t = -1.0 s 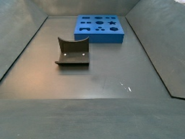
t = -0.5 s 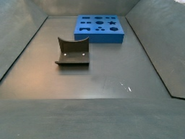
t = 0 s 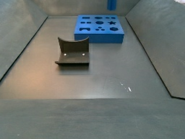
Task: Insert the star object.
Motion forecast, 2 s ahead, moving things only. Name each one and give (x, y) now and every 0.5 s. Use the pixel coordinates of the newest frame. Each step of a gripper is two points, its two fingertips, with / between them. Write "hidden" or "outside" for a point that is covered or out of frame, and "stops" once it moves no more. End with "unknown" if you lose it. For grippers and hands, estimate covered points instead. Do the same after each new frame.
blue star-shaped peg: (112, 4) (113, 8) (113, 12) (112, 15) (112, 18)
robot gripper: outside outside (109, 10)/(119, 9) (108, 14)/(117, 12) (108, 17)/(117, 16)

